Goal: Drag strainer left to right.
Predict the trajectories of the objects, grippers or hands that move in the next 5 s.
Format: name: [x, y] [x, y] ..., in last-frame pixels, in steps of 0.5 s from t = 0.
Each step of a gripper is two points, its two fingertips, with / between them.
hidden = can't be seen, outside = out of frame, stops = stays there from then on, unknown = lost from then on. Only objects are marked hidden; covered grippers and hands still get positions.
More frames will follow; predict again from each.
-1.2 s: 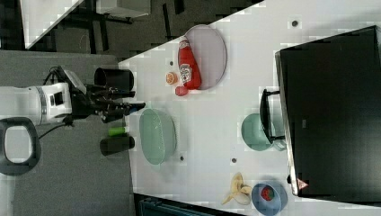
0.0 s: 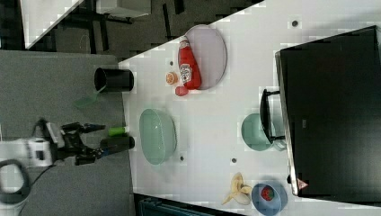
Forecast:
green oval strainer: [157, 136] [157, 136] [157, 136] [157, 136] [158, 136] [159, 136] [165, 134] [179, 131] [191, 127] [200, 125] [205, 126]
black two-finger gripper: [105, 126]/[114, 150] [122, 131]/[128, 152] [139, 132]/[143, 153] [156, 125]/[159, 147] [163, 122]/[165, 145] [164, 122]/[166, 145] [170, 120]/[172, 144] [185, 116]/[187, 140] [198, 111]/[199, 137] [204, 107]/[206, 133] [200, 106]/[205, 129]

